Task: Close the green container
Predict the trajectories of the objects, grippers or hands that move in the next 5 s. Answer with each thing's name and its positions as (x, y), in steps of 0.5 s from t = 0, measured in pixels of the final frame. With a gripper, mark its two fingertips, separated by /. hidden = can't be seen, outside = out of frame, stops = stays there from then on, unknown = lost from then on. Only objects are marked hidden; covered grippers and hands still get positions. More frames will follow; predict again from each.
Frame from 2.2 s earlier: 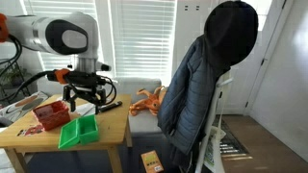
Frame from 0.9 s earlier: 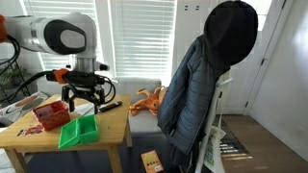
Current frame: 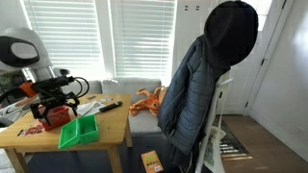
gripper: (77, 116)/(53, 124) (75, 115)/(52, 126) (75, 118)/(53, 129) (73, 124)/(54, 136) (70, 123)/(54, 136) (70, 122)/(55, 136) (71, 125)/(56, 139) (74, 123)/(62, 137) (76, 123)/(65, 136) (78, 122)/(67, 136) (77, 119)/(67, 133)

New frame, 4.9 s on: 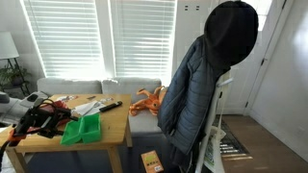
green container: (82, 130) (82, 129) (83, 128) (84, 127) (86, 126) (88, 125) (90, 124) (92, 123) (94, 123) (96, 123) (98, 123)
gripper: (77, 120)/(67, 133) (76, 117)/(66, 131) (74, 112)/(66, 126) (74, 106)/(66, 121) (75, 102)/(69, 117) (77, 100)/(72, 115) (80, 97)/(75, 113) (83, 95)/(78, 111) (86, 94)/(82, 110) (90, 92)/(86, 108) (95, 92)/(92, 109)

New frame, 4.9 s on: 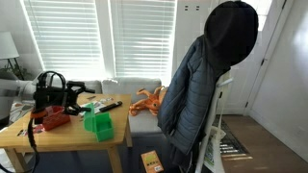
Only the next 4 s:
green container: (98, 124) (100, 123) (100, 123) (100, 123) (100, 123) (101, 123) (102, 123) (104, 125) (104, 125)
gripper: (94, 92)/(91, 109) (102, 92)/(98, 108) (100, 88)/(96, 103) (98, 89)/(94, 104) (89, 93)/(83, 108) (93, 96)/(86, 111) (98, 100)/(91, 114) (101, 100)/(94, 114) (94, 104)/(84, 116)

